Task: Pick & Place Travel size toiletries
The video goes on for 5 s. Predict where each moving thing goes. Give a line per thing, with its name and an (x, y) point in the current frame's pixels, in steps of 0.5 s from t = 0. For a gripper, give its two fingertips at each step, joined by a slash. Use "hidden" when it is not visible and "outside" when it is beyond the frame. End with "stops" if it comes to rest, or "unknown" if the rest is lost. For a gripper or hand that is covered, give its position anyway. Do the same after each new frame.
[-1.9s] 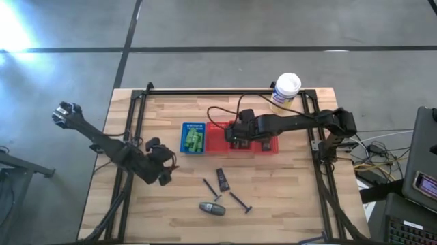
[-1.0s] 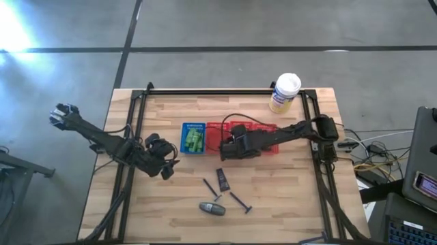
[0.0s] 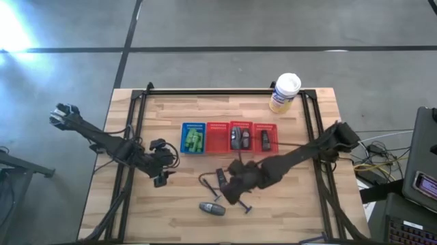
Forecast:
gray roll-on deodorant bottle: (212, 209) (213, 209) (213, 210) (213, 211) (215, 216) (215, 216) (215, 216) hidden hidden (223, 216) (233, 185)
robot's left gripper: (175, 159)/(175, 171) (186, 177)/(182, 189) (202, 198)/(197, 210) (206, 211)/(202, 222) (206, 212)/(204, 223) (192, 206)/(189, 219) (170, 188)/(167, 200) (161, 176)/(156, 188) (161, 168)/(157, 180) stops
robot's right gripper: (225, 191)/(235, 180) (227, 215)/(235, 201) (232, 225)/(240, 211) (236, 227)/(244, 215) (232, 228)/(240, 220) (220, 217)/(232, 213) (210, 215)/(225, 218) (204, 211)/(219, 216) (203, 207)/(218, 211) (221, 217)/(230, 217) (219, 209)/(227, 209)

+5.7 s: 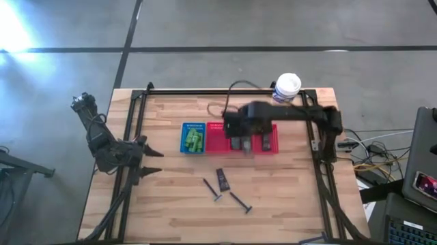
dark disposable razor: (241, 203) (241, 203) (241, 203) (241, 203) (241, 203) hidden hidden hidden hidden (206, 178) (207, 179)
robot's left gripper: (164, 158)/(163, 170) (163, 148)/(164, 160) (163, 146)/(165, 158) (164, 151)/(165, 163) (165, 155)/(164, 168) (165, 158)/(165, 170) (165, 159)/(165, 171) (171, 168)/(168, 181) (189, 163)/(187, 174) (202, 166)/(199, 175) (205, 170)/(203, 175)
robot's right gripper: (241, 136)/(249, 135) (242, 132)/(250, 131) (236, 132)/(247, 130) (238, 168)/(249, 160) (236, 213)/(244, 204) (239, 214)/(245, 204) (242, 209)/(243, 208) (221, 195)/(222, 194) (211, 185)/(212, 184) (211, 189)/(212, 188) (211, 189)/(212, 188)

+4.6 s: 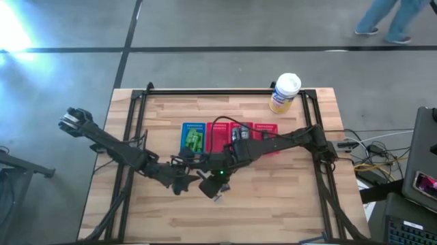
dark disposable razor: (206, 178) (207, 179) hidden hidden (205, 163) (209, 145) (214, 134) (220, 135) (218, 135) (217, 141) (216, 142)
robot's left gripper: (203, 167)/(200, 176) (205, 171)/(203, 175) (204, 173)/(203, 174) (202, 167)/(202, 168) (200, 164)/(200, 165) (202, 155)/(202, 156) (210, 142)/(211, 142) (219, 144)/(219, 144) (217, 142)/(218, 142) (216, 143)/(220, 142) (209, 138)/(213, 141)
robot's right gripper: (211, 189)/(212, 188) (211, 189)/(211, 188) (209, 190)/(211, 188) (208, 186)/(215, 178) (217, 170)/(229, 159) (227, 164)/(244, 157) (227, 158)/(242, 156) stops

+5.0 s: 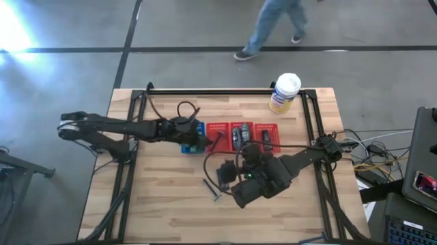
dark disposable razor: (212, 190) (212, 190) (212, 190) (212, 190) (211, 191) (210, 190) (206, 188) (209, 160) (213, 134) (214, 138) (213, 140)
robot's left gripper: (209, 138)/(213, 141) (196, 172)/(192, 179) (206, 183)/(201, 189) (210, 181)/(205, 187) (207, 184)/(206, 185) (205, 185)/(205, 185) (199, 183)/(199, 183) (204, 167)/(204, 167) (210, 140)/(210, 140) (213, 141)/(213, 141) (210, 138)/(214, 139)
robot's right gripper: (226, 160)/(244, 156) (228, 179)/(245, 173) (226, 177)/(243, 174) (225, 176)/(242, 173) (224, 179)/(239, 171) (204, 170)/(210, 159) (254, 137)/(259, 132) (264, 132)/(266, 129) (264, 127)/(267, 123) stops

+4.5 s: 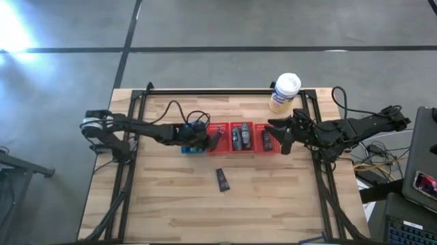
black toiletry tube: (223, 180) (223, 180) (223, 180) (223, 180) (223, 180) (223, 180) (223, 180) (223, 180) (223, 180) (225, 175) (228, 168)
robot's left gripper: (213, 141)/(213, 141) (210, 138)/(214, 139) (204, 139)/(205, 143) (186, 141)/(186, 146) (186, 160)/(185, 164) (205, 165)/(201, 171) (222, 174)/(215, 179) (223, 170)/(216, 176) (217, 171)/(214, 174) (218, 167)/(215, 171) (223, 155)/(222, 160)
robot's right gripper: (264, 127)/(267, 122) (262, 129)/(265, 123) (243, 149)/(249, 145) (230, 170)/(240, 167) (234, 163)/(246, 160) (248, 149)/(261, 147) (252, 147)/(266, 143) (255, 149)/(269, 144) (261, 145)/(273, 141) (258, 158)/(269, 158) (237, 165)/(244, 169)

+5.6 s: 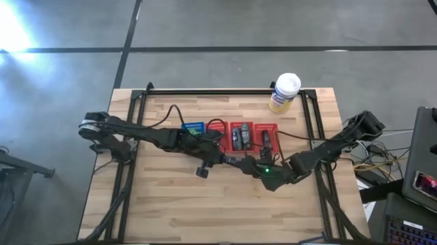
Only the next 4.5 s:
black toiletry tube: (231, 161) (231, 160) (234, 157) (267, 152) (268, 141) hidden hidden hidden hidden (268, 146)
robot's left gripper: (224, 155)/(222, 160) (224, 155)/(222, 160) (221, 149)/(217, 162) (204, 143)/(202, 158) (188, 140)/(188, 154) (177, 139)/(178, 153) (175, 139)/(177, 153) (166, 143)/(165, 156) (155, 139)/(156, 147) (149, 128)/(151, 136)
robot's right gripper: (235, 164)/(239, 166) (238, 163)/(238, 163) (241, 159)/(241, 159) (273, 148)/(273, 148) (272, 138)/(272, 138) (264, 143)/(271, 145) (268, 147)/(277, 148) (249, 146)/(253, 144) (256, 134)/(256, 134) (276, 128)/(276, 127)

